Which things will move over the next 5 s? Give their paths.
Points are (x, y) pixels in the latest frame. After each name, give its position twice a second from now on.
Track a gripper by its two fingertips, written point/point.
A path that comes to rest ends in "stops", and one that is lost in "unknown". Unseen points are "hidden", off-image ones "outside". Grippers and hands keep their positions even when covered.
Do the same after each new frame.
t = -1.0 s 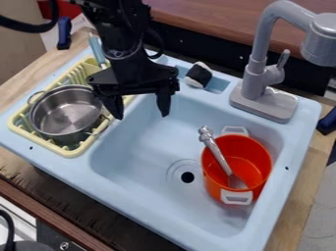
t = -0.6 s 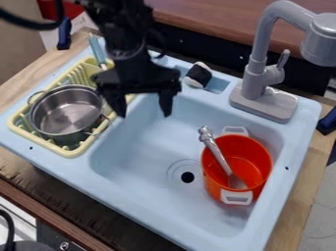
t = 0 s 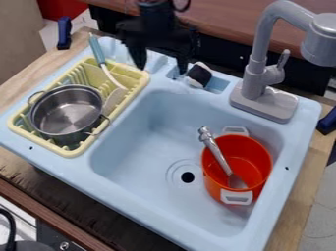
black and white toy sushi: (198, 75) (198, 75) (199, 75) (198, 75) (195, 82) (197, 98) (209, 126) (237, 156) (240, 162) (240, 176) (240, 178)
black robot gripper: (141, 69)/(183, 73) (163, 69)/(201, 75) (174, 73)/(212, 80) (179, 77)/(213, 83) (181, 85)/(207, 91) (182, 102)/(211, 109) (195, 129)/(225, 136) (221, 158)/(255, 168) (214, 154)/(255, 164) (197, 143)/(244, 152) (178, 141)/(225, 150)

